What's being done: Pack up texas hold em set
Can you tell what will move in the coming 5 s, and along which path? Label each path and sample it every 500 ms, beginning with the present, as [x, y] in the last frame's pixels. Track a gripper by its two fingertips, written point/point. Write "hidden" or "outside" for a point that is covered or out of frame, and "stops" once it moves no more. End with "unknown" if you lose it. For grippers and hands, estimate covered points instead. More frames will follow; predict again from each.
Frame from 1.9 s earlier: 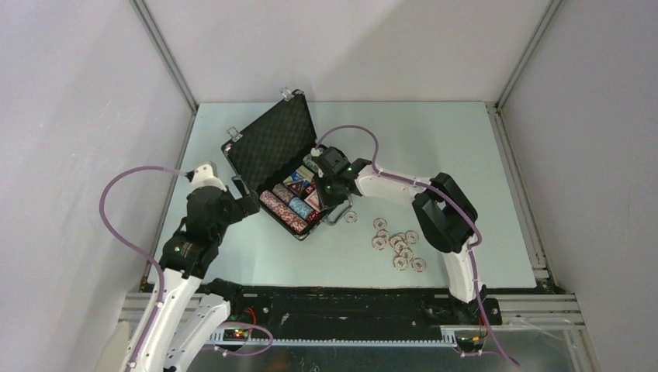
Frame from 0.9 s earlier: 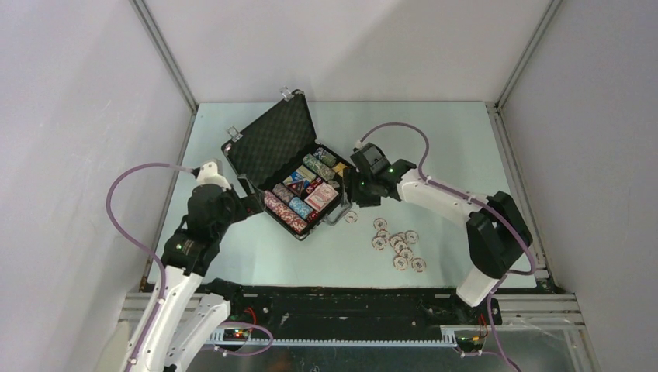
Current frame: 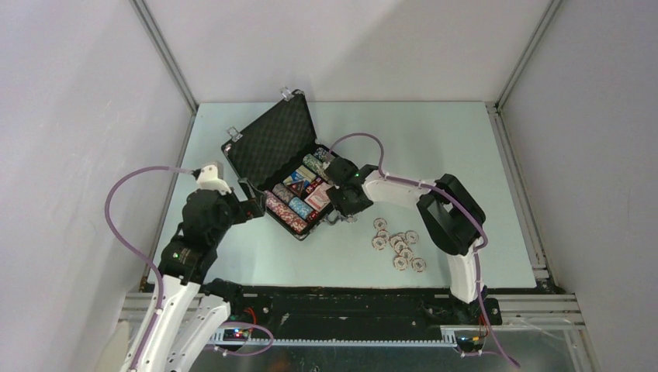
white and red poker chip: [351, 217] [351, 217] [351, 218] [373, 209] [407, 192] hidden hidden [426, 178] [426, 178] hidden hidden
robot's left gripper: [237, 200]/[265, 194] [238, 200]/[266, 195] [239, 200]/[267, 195] [240, 200]/[268, 195] [241, 200]/[269, 196] [249, 205]/[276, 201] [251, 205]/[277, 199] [265, 194]/[289, 185] [261, 217]/[284, 206] [254, 221]/[277, 210] [253, 225]/[277, 213]
robot's right gripper: [346, 218]/[360, 210] [345, 218]/[358, 212] [348, 219]/[358, 214] [359, 221]/[369, 217] [346, 188]/[354, 185] [362, 185]/[388, 183] [357, 188]/[379, 184] [308, 209]/[320, 201] [311, 221]/[320, 215] [310, 214]/[318, 208] [314, 214]/[315, 212]

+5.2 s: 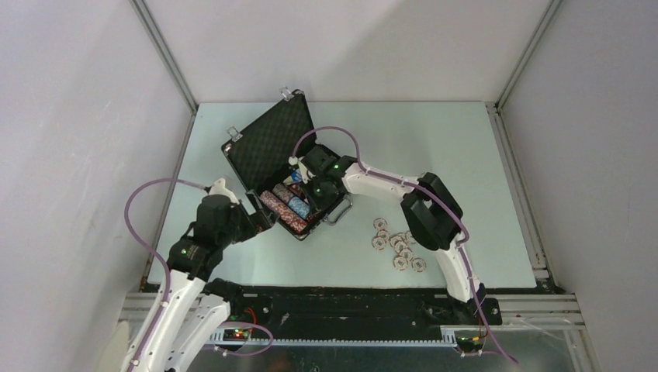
robot's right gripper: [314, 212]/[315, 212] [309, 186]/[310, 186] [306, 190]/[307, 190] [307, 189]/[308, 189] [305, 190]/[309, 188] [307, 192]/[314, 187] [309, 220]/[317, 214] [304, 217]/[310, 212] [310, 215]/[315, 211] stops

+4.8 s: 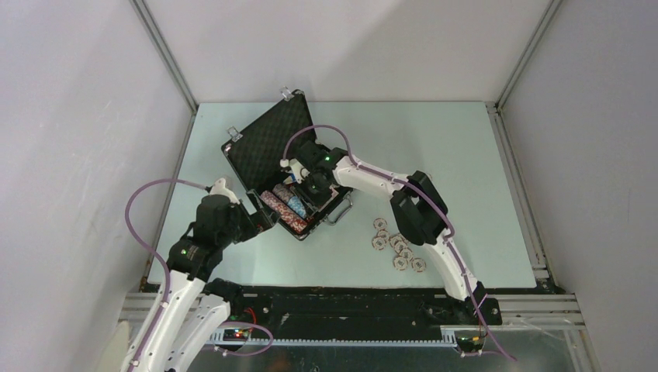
robot's right gripper: [309, 217]/[314, 212] [311, 215]/[314, 212] [310, 214]/[315, 211] [308, 212]/[313, 208] [309, 216]/[314, 213] [307, 217]/[313, 213] [309, 220]/[312, 218] [317, 196]/[320, 195] [307, 180]/[310, 179] [300, 188]/[303, 186] [301, 193]/[304, 191]

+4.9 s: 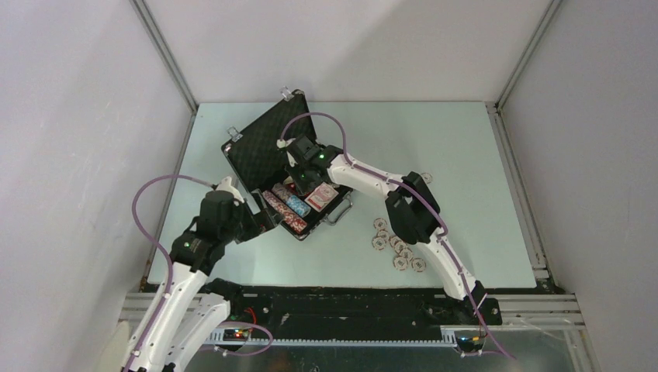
white and red poker chip: [426, 178] [426, 178] [426, 178] hidden [426, 178] [426, 178] [426, 178] [426, 178] [419, 186] [402, 198] [388, 184]
robot's left gripper: [259, 227]/[282, 216] [260, 227]/[284, 216] [260, 221]/[284, 210] [276, 198]/[302, 191] [294, 170]/[322, 171] [295, 170]/[322, 173] [297, 170]/[324, 173] [297, 170]/[324, 173] [307, 174]/[333, 181] [316, 179]/[341, 192] [315, 179]/[340, 192]
robot's right gripper: [301, 193]/[304, 191] [299, 195]/[306, 190] [302, 188]/[319, 179] [382, 162]/[412, 161] [412, 176]/[437, 182] [420, 178]/[437, 184] [420, 177]/[435, 184] [422, 176]/[434, 182] [416, 185]/[426, 190] [399, 200]/[410, 205] [387, 184]/[398, 189]

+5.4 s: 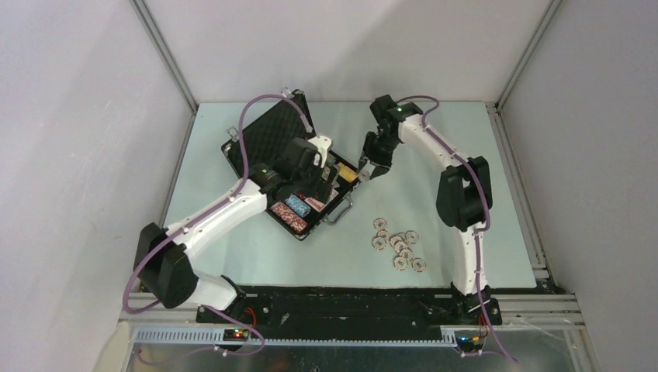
white and red poker chip: [364, 176] [343, 175] [336, 180] stops
white and red poker chip: [411, 237] [411, 237] [411, 237] [411, 237] [411, 237] [411, 237] [411, 237] [411, 237] [401, 226] [369, 192] [350, 177]
robot's left gripper: [303, 180]/[329, 191] [286, 181]/[314, 190] [284, 180]/[312, 189] [287, 181]/[315, 190] [290, 181]/[317, 191] [291, 181]/[318, 190] [292, 181]/[319, 191] [292, 181]/[319, 192] [292, 181]/[319, 191] [291, 180]/[318, 189] [279, 182]/[307, 188]
robot's right gripper: [359, 173]/[370, 178] [334, 172]/[344, 177] [326, 170]/[345, 179] [359, 178]/[381, 186] [396, 220]/[419, 226] [403, 226]/[424, 236] [406, 230]/[421, 242] [405, 230]/[419, 243] [409, 231]/[418, 239] [373, 181]/[382, 188] [334, 173]/[343, 178]

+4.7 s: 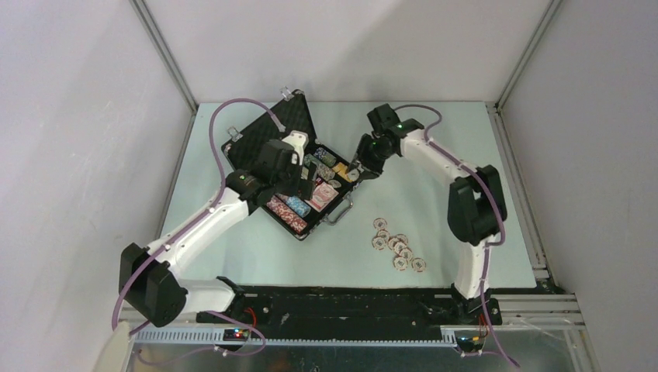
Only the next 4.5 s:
white and red poker chip: [353, 175] [347, 180] [341, 185] stops
robot's left gripper: [284, 179]/[312, 187] [276, 184]/[305, 191] [277, 184]/[306, 191] [308, 176]/[331, 183] [323, 183]/[338, 187] [313, 187]/[328, 191] [312, 185]/[329, 187] [324, 171]/[337, 162] [328, 185]/[335, 173] [328, 183]/[334, 173]
robot's right gripper: [348, 173]/[358, 179] [333, 178]/[342, 183] [327, 174]/[346, 184] [372, 156]/[388, 165] [393, 159]/[409, 168] [395, 163]/[411, 171] [395, 162]/[411, 170] [394, 164]/[411, 172] [388, 168]/[405, 175] [390, 167]/[406, 174]

